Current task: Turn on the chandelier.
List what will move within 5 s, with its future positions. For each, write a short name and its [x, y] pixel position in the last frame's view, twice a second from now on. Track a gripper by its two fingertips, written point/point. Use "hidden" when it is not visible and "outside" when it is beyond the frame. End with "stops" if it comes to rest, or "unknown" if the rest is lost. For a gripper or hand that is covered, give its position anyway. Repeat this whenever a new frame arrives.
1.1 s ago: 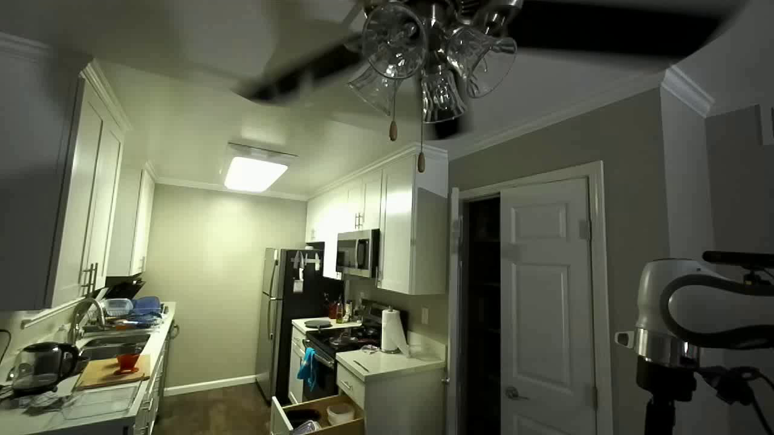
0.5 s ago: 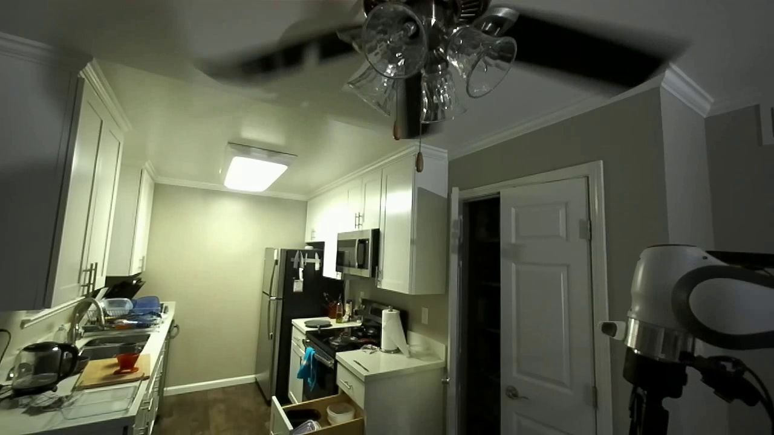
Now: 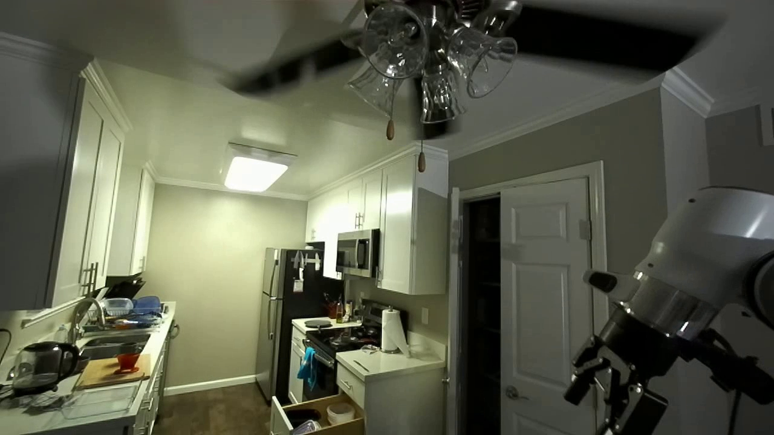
gripper: [573, 404]/outside [488, 291]/[490, 322] [472, 279]/[473, 306] [459, 227]/[446, 242] [445, 196]/[420, 199] [431, 172]/[403, 171] [426, 153]/[397, 152] [432, 157]/[403, 158] [422, 161]/[407, 162] [413, 158]/[407, 158] [422, 167]/[416, 167]

